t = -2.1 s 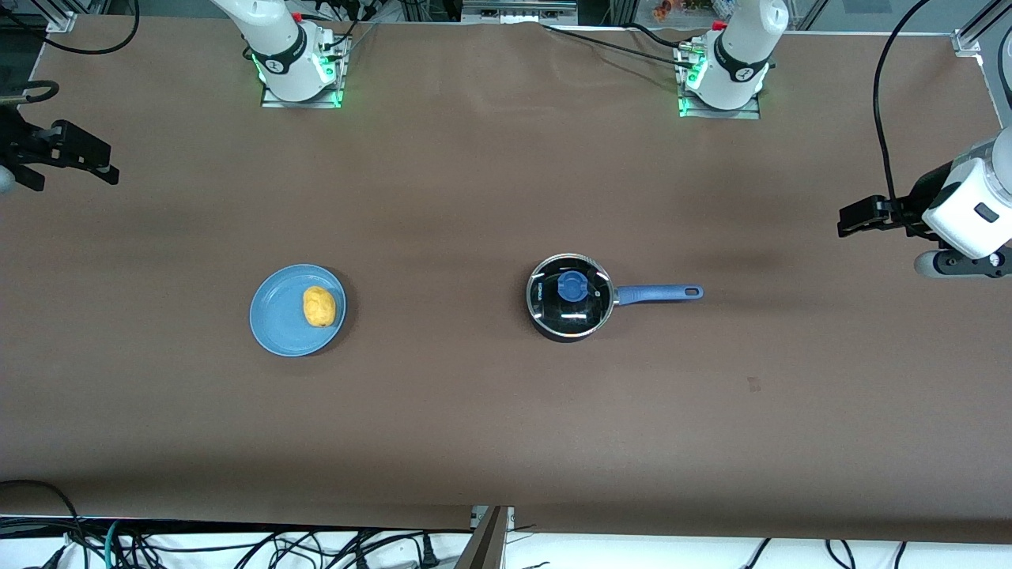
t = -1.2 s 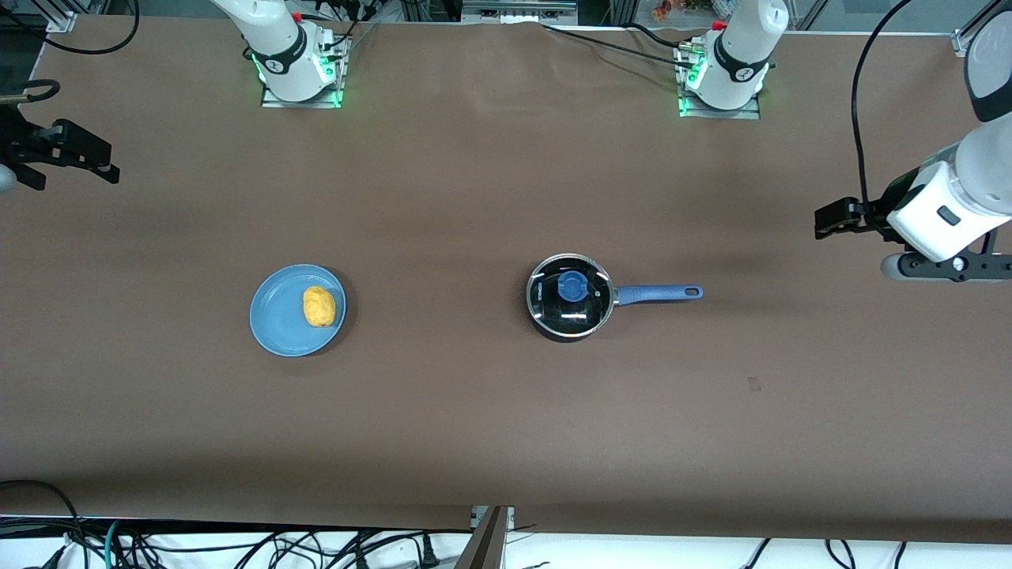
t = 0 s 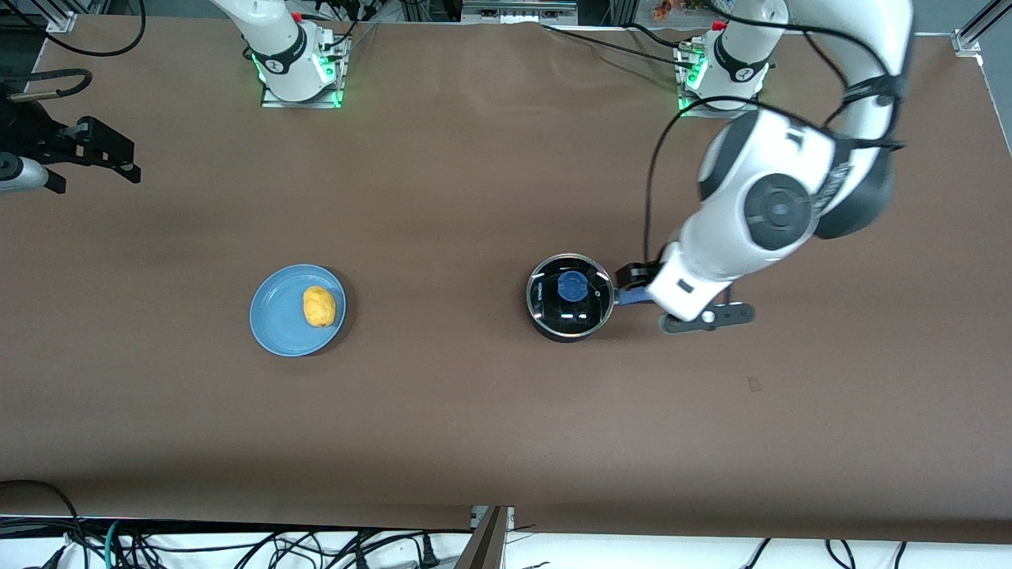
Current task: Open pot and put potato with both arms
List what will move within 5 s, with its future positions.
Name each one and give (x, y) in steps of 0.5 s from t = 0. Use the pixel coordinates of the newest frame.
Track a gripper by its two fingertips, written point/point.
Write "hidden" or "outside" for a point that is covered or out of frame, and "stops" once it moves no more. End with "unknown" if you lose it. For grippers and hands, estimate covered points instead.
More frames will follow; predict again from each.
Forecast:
glass lid with blue knob: (569, 296) (569, 296) (569, 296) (569, 296) (570, 295) (603, 305) (701, 323) (799, 328) (817, 326) stops
robot's left gripper: (626, 284)/(677, 277) (569, 291)/(617, 282) (549, 297)/(595, 292) (548, 291)/(593, 288) (556, 283)/(585, 282) (570, 283)/(599, 283) (699, 311)/(731, 317) (808, 313)/(839, 325) (813, 315)/(841, 326) (811, 316)/(837, 327) (816, 311)/(855, 325)
robot's right gripper: (67, 187)/(136, 178) (68, 187)/(136, 178) (67, 187)/(135, 178) (67, 187)/(135, 178) (69, 190)/(137, 181) (81, 207)/(145, 198) (125, 229)/(184, 220) (225, 285)/(276, 271) (287, 324)/(332, 310) (289, 334)/(331, 323) (298, 321)/(336, 313)

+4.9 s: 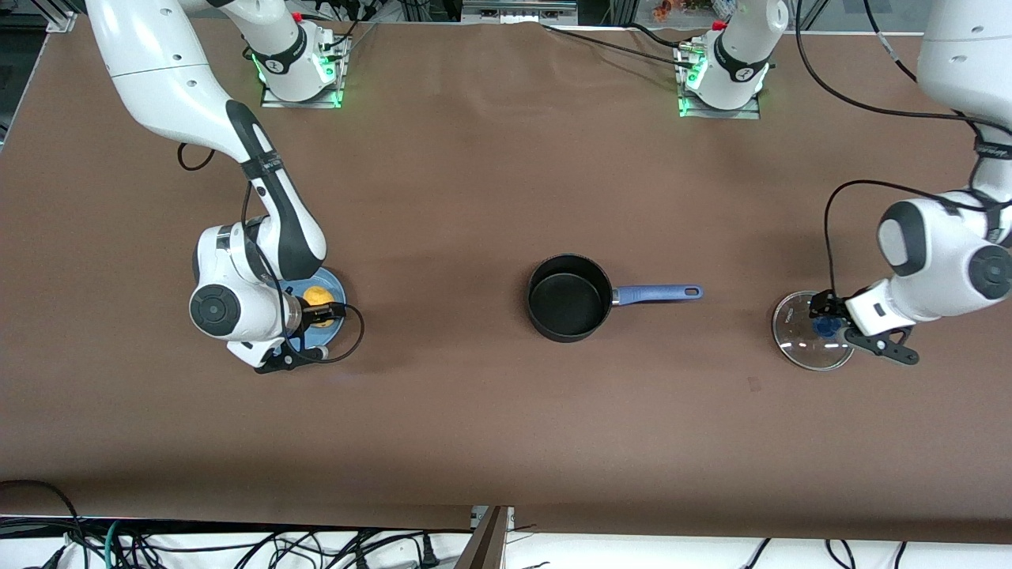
yellow potato: (319, 307) (321, 308) (364, 305) (486, 285) (554, 292) (568, 317) (579, 315) (573, 321) stops
robot's left gripper: (814, 314)/(849, 327) (846, 277)/(898, 286) (875, 229)/(937, 232) (887, 230)/(948, 230) (882, 229)/(943, 229) (874, 226)/(936, 226) (867, 226)/(928, 227) (853, 227)/(914, 226) (853, 226)/(916, 227) (849, 227)/(912, 229) (860, 228)/(923, 229)
robot's right gripper: (297, 322)/(336, 314) (312, 319)/(336, 315) (353, 317)/(375, 322) (483, 295)/(503, 308) (541, 276)/(565, 294) (470, 295)/(503, 320) (333, 275)/(376, 292) (159, 208)/(211, 216) (152, 210)/(207, 215) (151, 212)/(205, 217) (144, 201)/(198, 205)

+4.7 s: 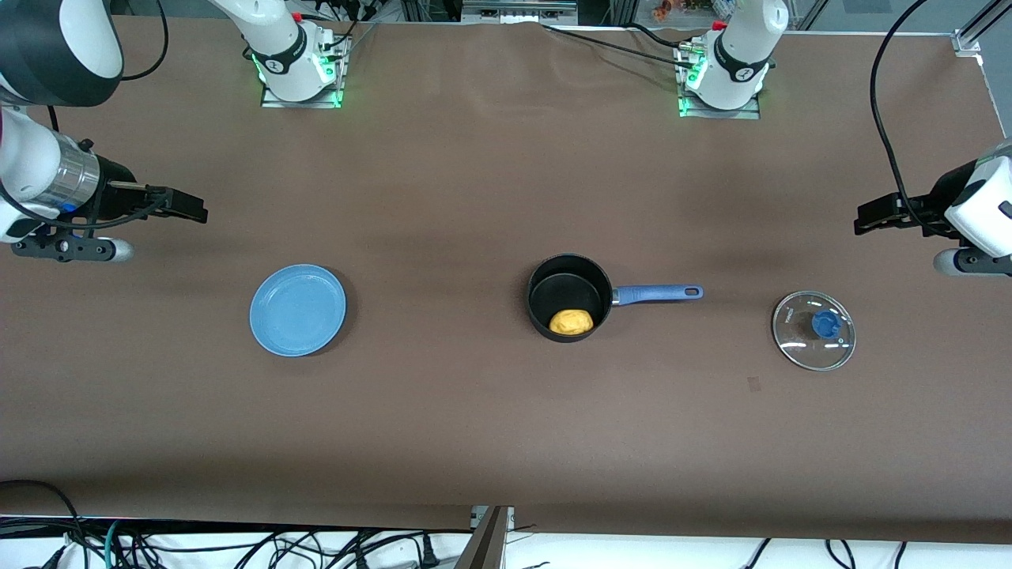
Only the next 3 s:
robot's right gripper: (149, 213)/(202, 217) (144, 196)/(198, 200) (138, 201)/(193, 205) (89, 184)/(151, 188) (113, 175)/(174, 178) (108, 173)/(169, 177) (107, 180)/(168, 184)

